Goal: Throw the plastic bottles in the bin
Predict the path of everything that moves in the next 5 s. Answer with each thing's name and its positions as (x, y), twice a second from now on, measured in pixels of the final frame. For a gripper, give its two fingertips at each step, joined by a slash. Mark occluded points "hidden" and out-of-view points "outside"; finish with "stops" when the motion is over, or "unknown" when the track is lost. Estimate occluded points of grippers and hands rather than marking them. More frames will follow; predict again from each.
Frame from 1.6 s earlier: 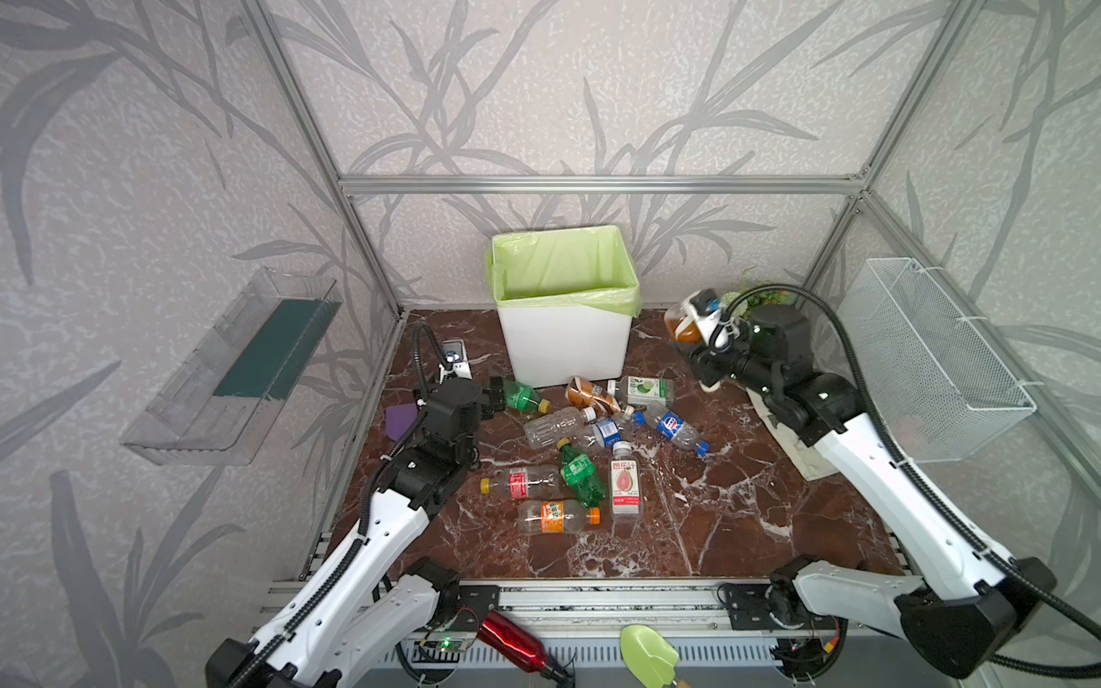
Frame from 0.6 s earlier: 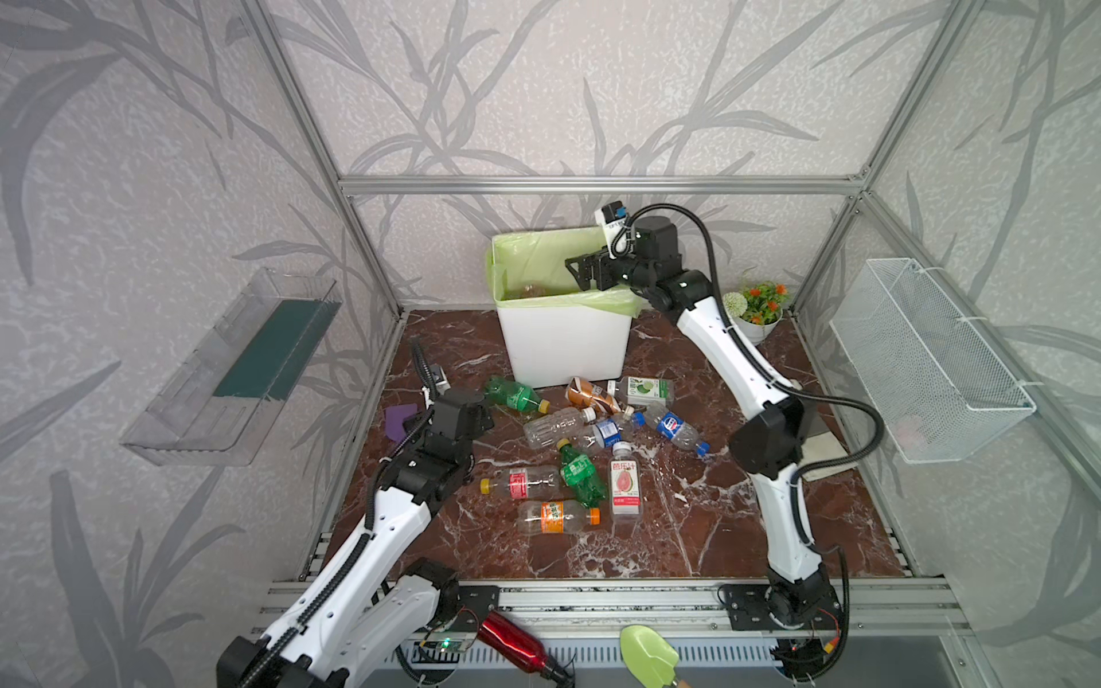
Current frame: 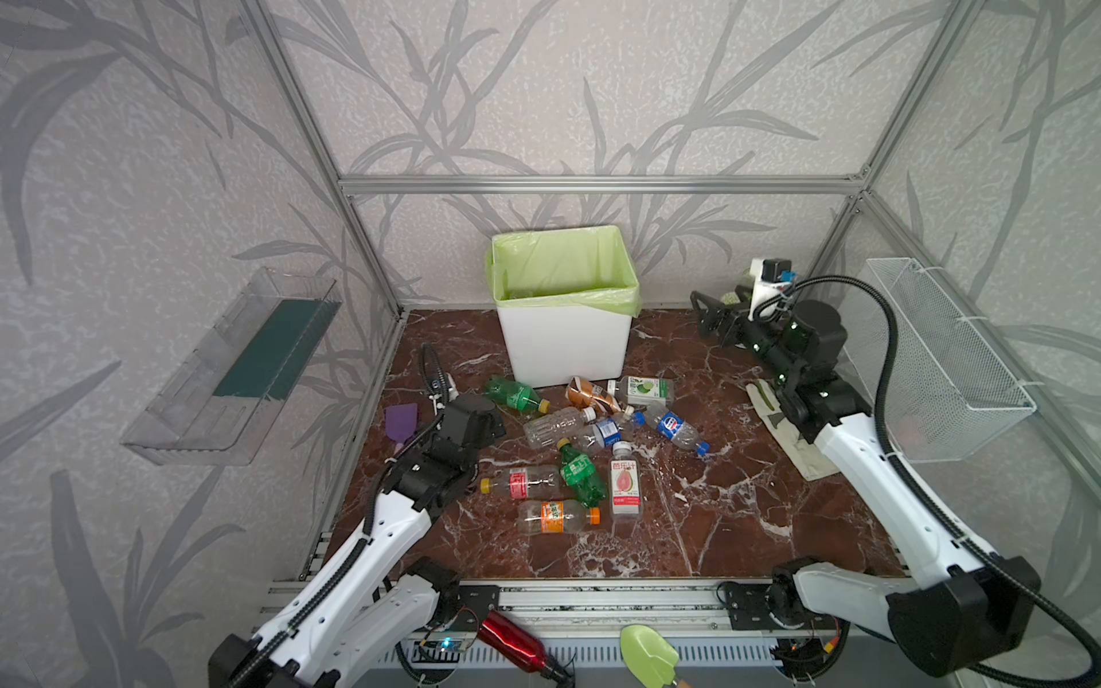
clear Pepsi bottle with blue label: (676, 430) (676, 430) (676, 430) (675, 431) (673, 433) (702, 368) hidden hidden hidden hidden hidden
robot's left gripper: (441, 423)/(488, 406) (487, 403)/(535, 407) (456, 399)/(506, 392) (443, 409)/(493, 398) (439, 411)/(488, 399) (433, 416)/(482, 403) (431, 433)/(476, 416) (433, 437)/(477, 418) (437, 438)/(480, 419) (453, 424)/(496, 410) (543, 415)/(589, 424)
robot's right gripper: (694, 293)/(737, 287) (688, 381)/(726, 382) (652, 418)/(680, 399) (653, 433)/(676, 414) (656, 437)/(671, 422) (672, 386)/(690, 373) (772, 167)/(806, 155) (560, 249)/(592, 237) (671, 199)/(719, 175) (683, 369)/(721, 371) (704, 381)/(742, 391)

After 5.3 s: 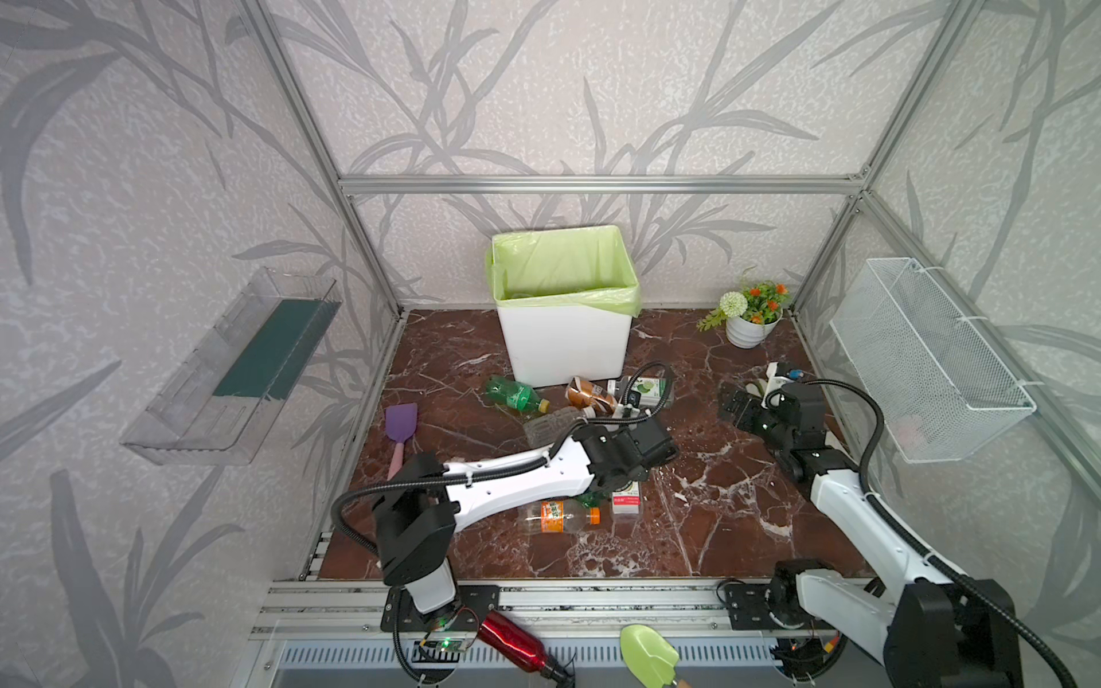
square bottle with red and white label: (624, 483) (624, 483) (624, 483) (626, 485) (630, 481) (638, 367) hidden hidden hidden hidden hidden
robot's left gripper: (592, 436)/(635, 450) (612, 463)/(648, 474) (608, 467)/(643, 477) (608, 471)/(641, 479) (618, 470)/(645, 477) (638, 371)/(669, 386) (533, 150)/(577, 162) (567, 222)/(615, 241) (514, 227)/(573, 241) (480, 328)/(533, 331) (448, 396)/(497, 386)
robot's right gripper: (719, 392)/(757, 405) (725, 394)/(762, 407) (727, 395)/(764, 408) (731, 398)/(769, 409) (730, 401)/(769, 412) (726, 401)/(765, 413) (722, 392)/(758, 405) (719, 380)/(753, 393) (716, 382)/(749, 394) (686, 394)/(719, 406) (652, 381)/(685, 368)

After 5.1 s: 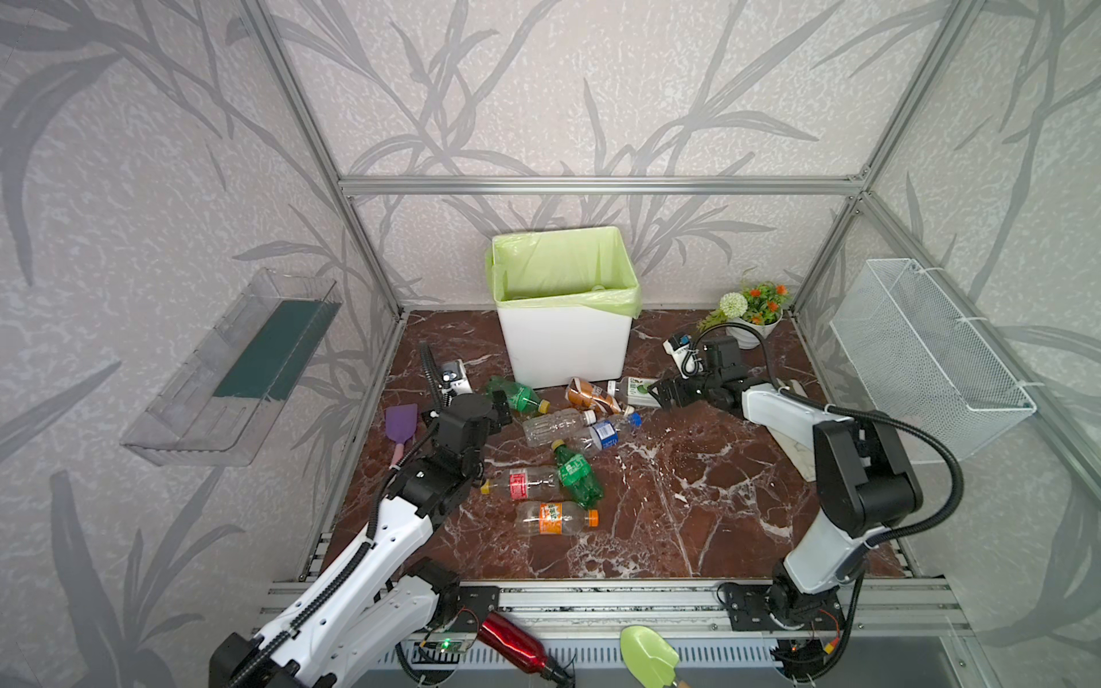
square bottle with green and white label: (643, 392) (643, 392) (643, 392) (664, 399) (685, 415) (686, 414) (683, 413) (721, 301) (690, 177) (565, 284) (578, 289)
robot's left gripper: (446, 397)/(495, 386) (451, 400)/(498, 388) (451, 401)/(497, 388) (452, 401)/(497, 388) (453, 402)/(498, 388) (452, 402)/(497, 388) (447, 405)/(492, 390) (438, 418)/(482, 399) (438, 426)/(481, 406) (436, 430)/(478, 409) (449, 423)/(490, 403)
robot's right gripper: (648, 389)/(679, 374) (632, 390)/(655, 364) (634, 402)/(650, 377) (660, 415)/(674, 396) (672, 423)/(698, 402) (672, 427)/(694, 406) (671, 419)/(687, 406) (704, 305)/(733, 293) (655, 193)/(685, 179) (571, 237)/(611, 214) (659, 294)/(704, 278)

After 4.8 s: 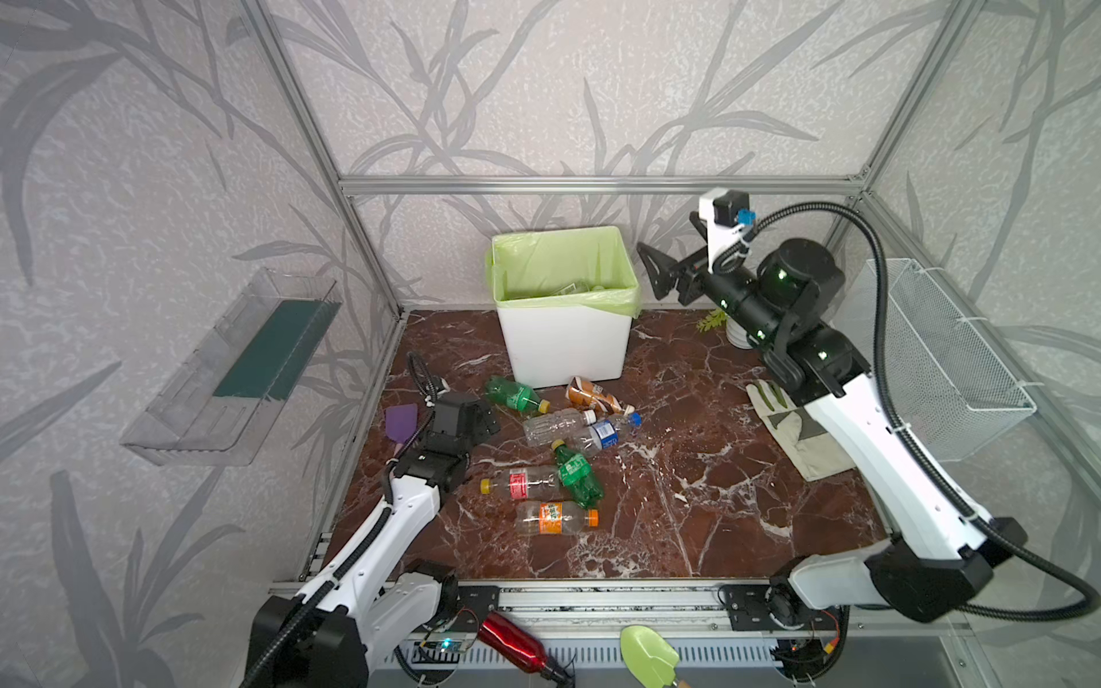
green soda bottle with yellow cap: (516, 396) (516, 396) (516, 396) (516, 396) (514, 392) (497, 371) (472, 325) (449, 225) (545, 287) hidden hidden
robot's left gripper: (442, 427)/(483, 408) (464, 418)/(499, 397) (490, 408)/(510, 387) (499, 403)/(514, 381) (505, 395)/(515, 375) (503, 397)/(511, 381) (447, 326)/(460, 311) (470, 193)/(491, 185) (474, 205)/(527, 196) (460, 289)/(511, 282) (455, 365)/(501, 352)
robot's right gripper: (638, 244)/(688, 217) (690, 355)/(732, 353) (700, 367)/(742, 369) (699, 369)/(741, 371) (699, 370)/(740, 373) (699, 371)/(740, 374) (703, 371)/(745, 373) (709, 376)/(751, 379) (714, 379)/(756, 384) (695, 382)/(731, 387) (644, 392)/(676, 387)

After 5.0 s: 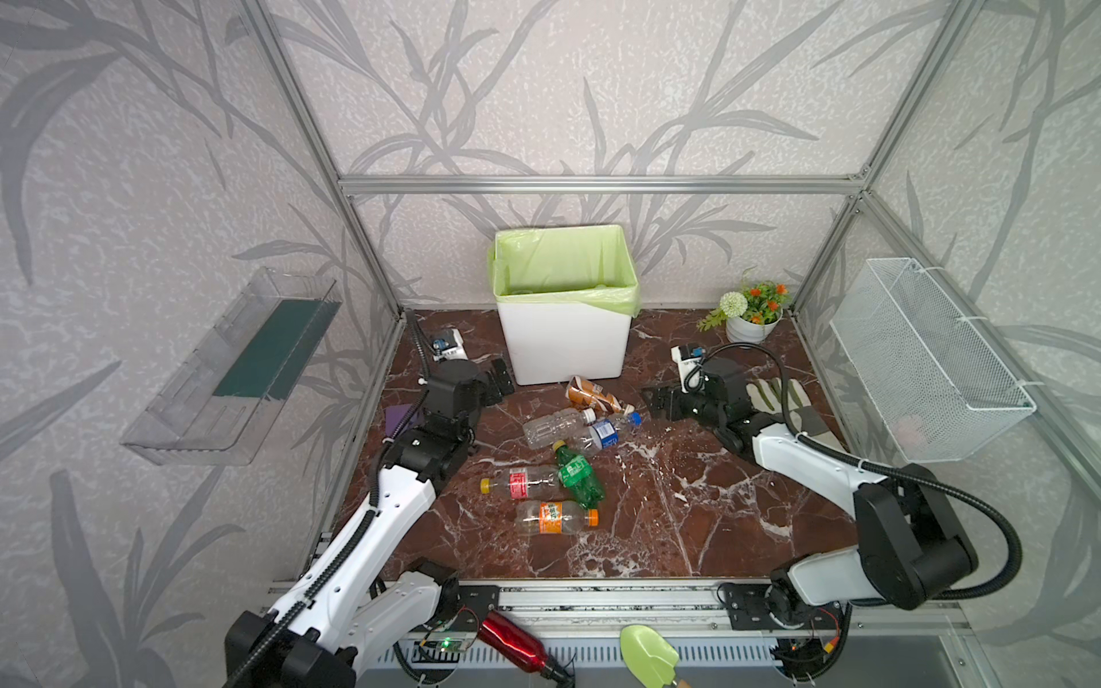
brown coffee bottle: (595, 397) (595, 397) (596, 397) (601, 396) (617, 393) (656, 405) (663, 420) (667, 423) (671, 417) (707, 325) (736, 198)
robot's left gripper: (456, 371)/(502, 358) (436, 415)/(479, 395) (431, 425)/(473, 403) (431, 426)/(472, 404) (429, 428)/(471, 404) (429, 428)/(470, 404) (430, 430)/(471, 406) (430, 432)/(471, 408) (429, 434)/(470, 410) (431, 443)/(470, 418) (431, 444)/(471, 419)
robot's right gripper: (640, 392)/(671, 385) (590, 404)/(612, 385) (589, 406)/(608, 387) (591, 403)/(604, 387) (611, 397)/(623, 383) (653, 411)/(669, 400) (654, 429)/(676, 416) (649, 418)/(673, 401) (653, 418)/(669, 405) (680, 330)/(703, 320) (718, 171)/(748, 161)

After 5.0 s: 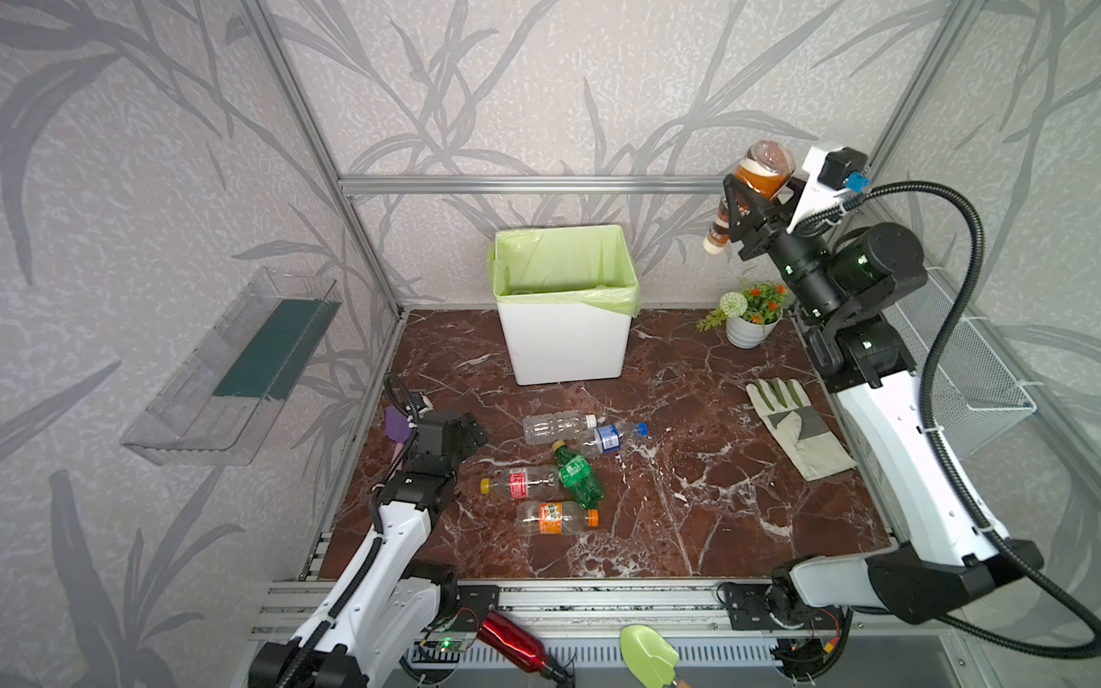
brown coffee bottle: (748, 194) (557, 248) (568, 282) stops
water bottle with blue cap and label: (609, 439) (609, 439) (609, 439) (609, 439) (609, 439) (609, 439) (612, 440) (612, 440) (614, 439) (628, 414) (567, 243)
robot's left gripper: (431, 444)/(471, 419) (434, 444)/(474, 421) (435, 443)/(476, 421) (470, 425)/(516, 421) (540, 411)/(581, 432) (593, 427)/(620, 454) (603, 434)/(625, 459) (608, 432)/(629, 457) (610, 437)/(625, 458) (623, 420)/(636, 436) (564, 238)/(591, 252)
robot's right gripper: (724, 179)/(755, 169) (559, 258)/(593, 247) (635, 172)/(684, 145) (684, 316)/(726, 311) (717, 380)/(752, 393) (724, 372)/(756, 386) (728, 372)/(758, 388) (731, 376)/(760, 394) (738, 378)/(766, 397) stops

